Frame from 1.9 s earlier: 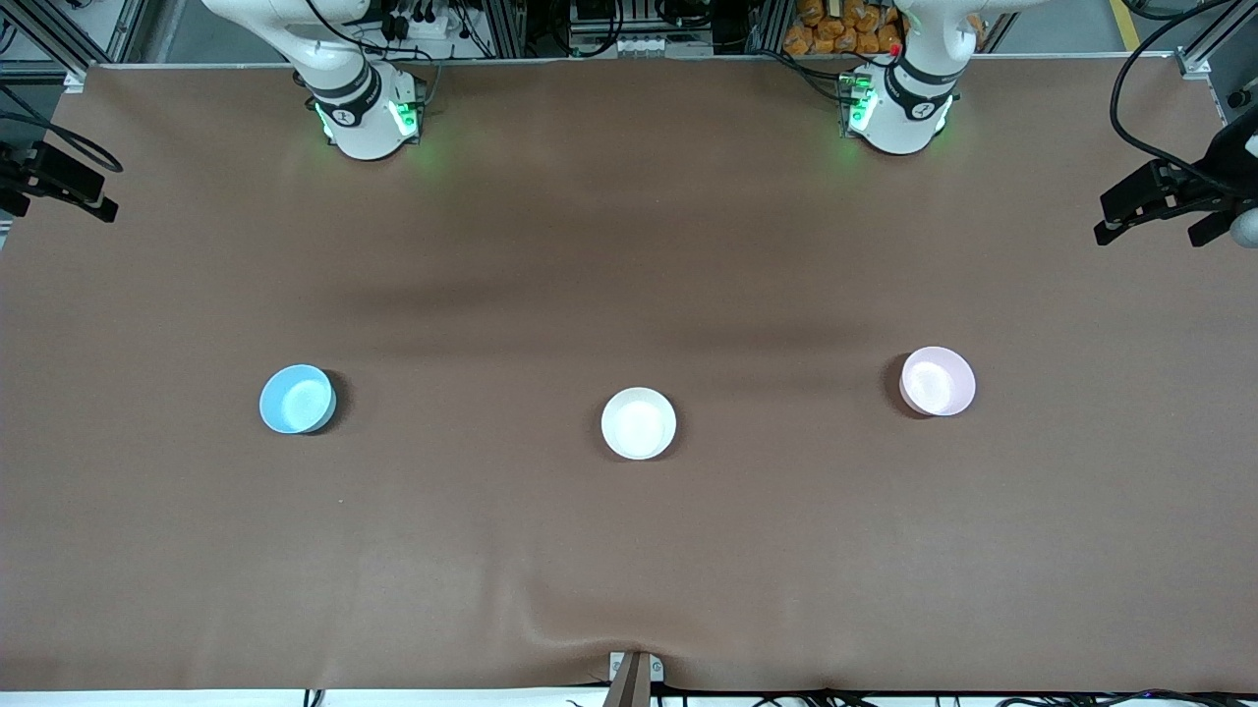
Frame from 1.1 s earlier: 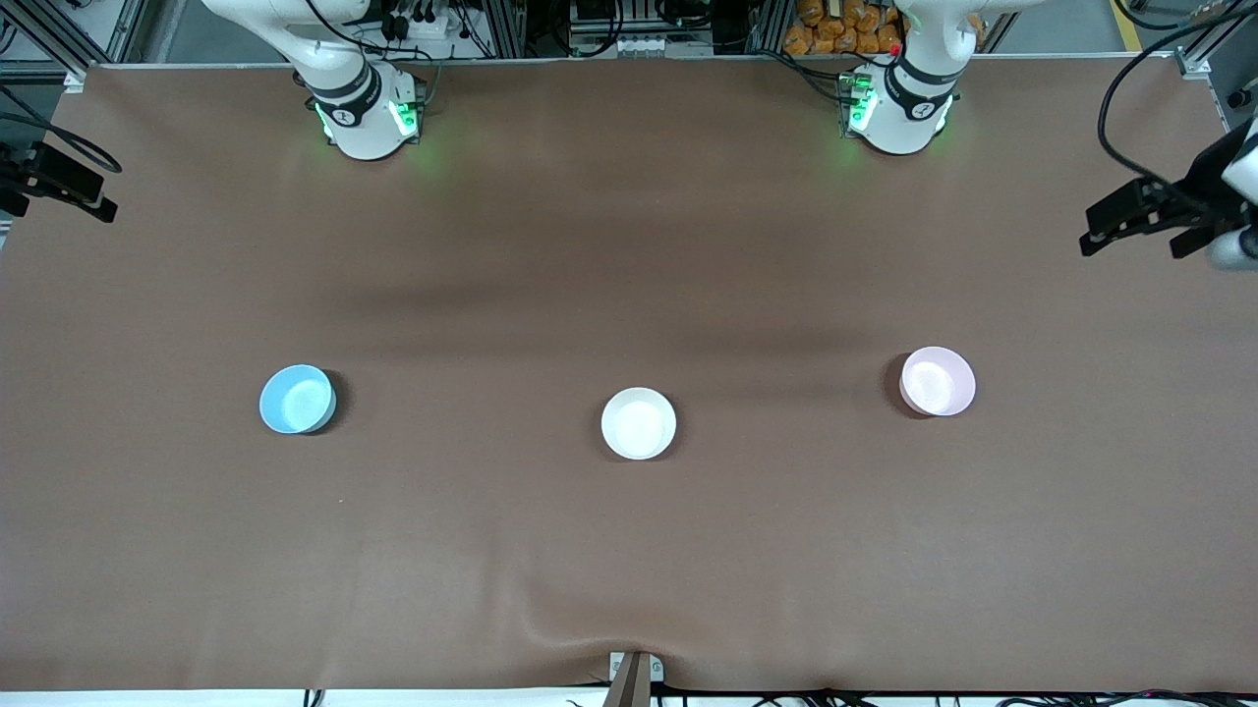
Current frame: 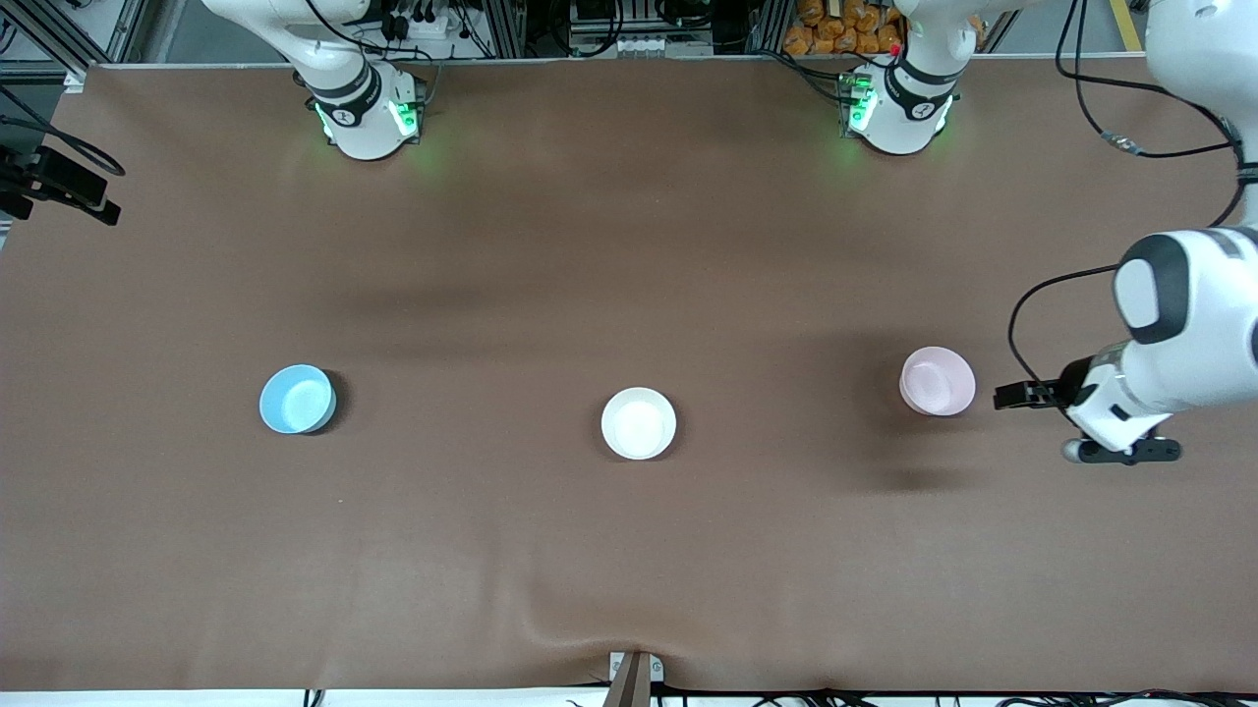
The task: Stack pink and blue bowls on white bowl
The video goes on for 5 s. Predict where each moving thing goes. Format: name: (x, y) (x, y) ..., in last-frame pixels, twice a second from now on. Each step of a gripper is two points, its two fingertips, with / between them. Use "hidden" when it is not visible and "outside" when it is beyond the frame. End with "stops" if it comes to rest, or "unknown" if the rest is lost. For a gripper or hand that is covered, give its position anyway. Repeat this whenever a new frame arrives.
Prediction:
pink bowl: (938, 381) (938, 381) (938, 381) (938, 381) (929, 392) (885, 405) (778, 411) (718, 415) (658, 419) (636, 421) (637, 421)
robot's left gripper: (1000, 404)/(1057, 402) (967, 395)/(1020, 396) (956, 389)/(998, 390) (965, 390)/(976, 391) (966, 396)/(967, 396) (941, 410)/(943, 410) (796, 403)/(798, 403) (694, 410)/(695, 410) (665, 411)/(666, 411) stops
robot's right gripper: (34, 213)/(115, 218) (36, 214)/(116, 219) (39, 217)/(119, 222) (41, 218)/(121, 223) (42, 219)/(122, 223) (45, 221)/(124, 225) (47, 222)/(126, 226) (59, 226)/(139, 229) (84, 245)/(158, 247) (92, 255)/(164, 257) (135, 290)/(202, 293)

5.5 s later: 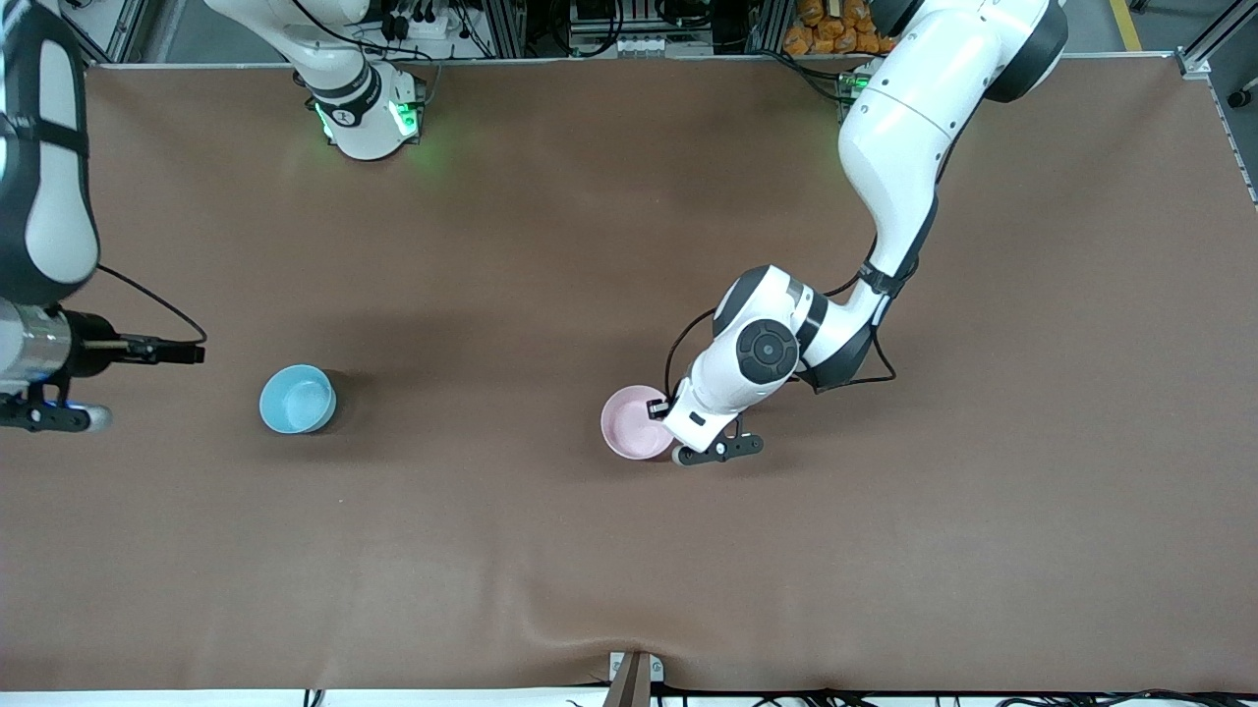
blue bowl: (297, 399) (297, 399) (297, 399) (297, 399) (297, 399) (302, 399) (322, 408) (384, 419) (476, 420) (572, 412) (619, 418)
robot's left gripper: (670, 416)/(671, 415) (659, 419)/(678, 416) (658, 437)/(711, 428) (786, 453)/(846, 438) (896, 432)/(961, 418) (959, 338)/(1032, 322) (1044, 239)/(1127, 226) (1072, 211)/(1157, 202) (1074, 220)/(1160, 217) (1063, 219)/(1147, 218) (1064, 221)/(1147, 220)
robot's right gripper: (139, 350)/(200, 354) (193, 378)/(247, 381) (227, 389)/(278, 392) (238, 397)/(288, 400) (252, 395)/(291, 397) (273, 395)/(275, 395) (275, 406)/(276, 406) (357, 413)/(358, 413) (442, 406)/(444, 407) (549, 387)/(550, 388) (595, 393)/(597, 394)

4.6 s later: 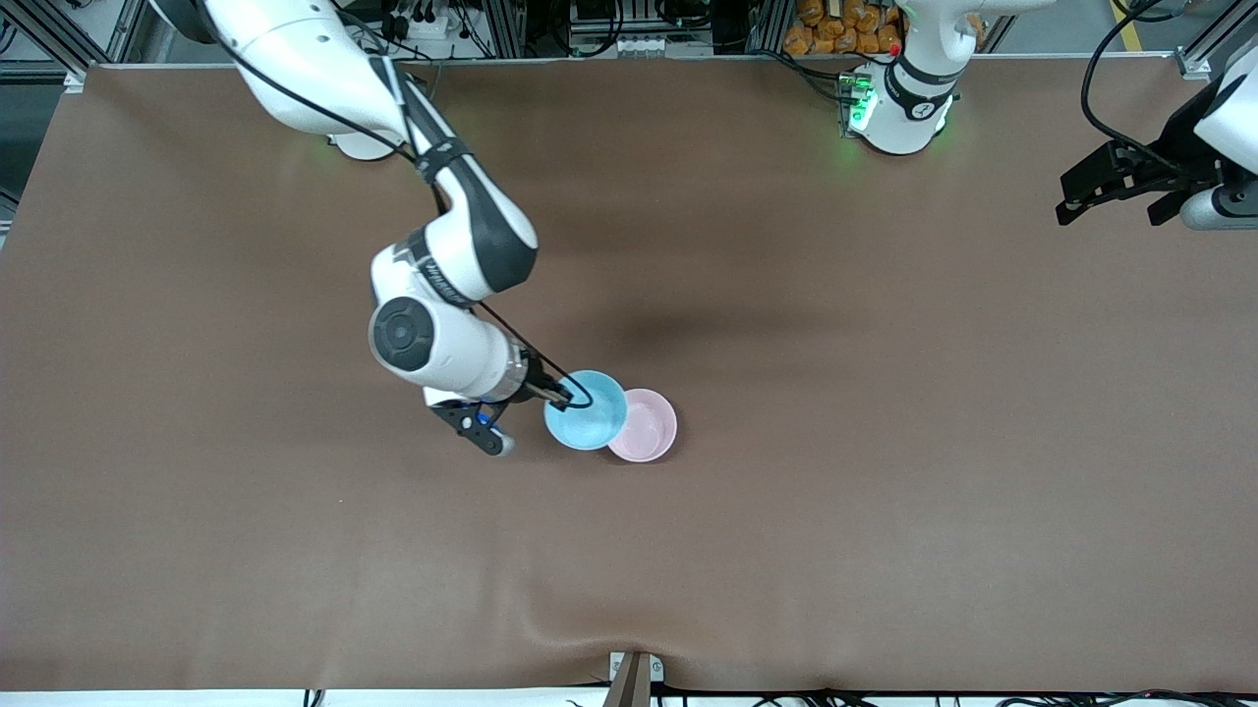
blue bowl: (586, 410) (622, 419) (627, 422) (632, 422) stops
robot's right gripper: (559, 389)/(560, 390) (599, 394)/(600, 395) (604, 396)/(605, 397) (614, 394)/(616, 396) (615, 396)/(617, 398) (608, 390)/(624, 406) (545, 398)/(591, 422) (395, 397)/(447, 405) (246, 346)/(306, 342) (146, 294)/(218, 289) (77, 242)/(160, 238)

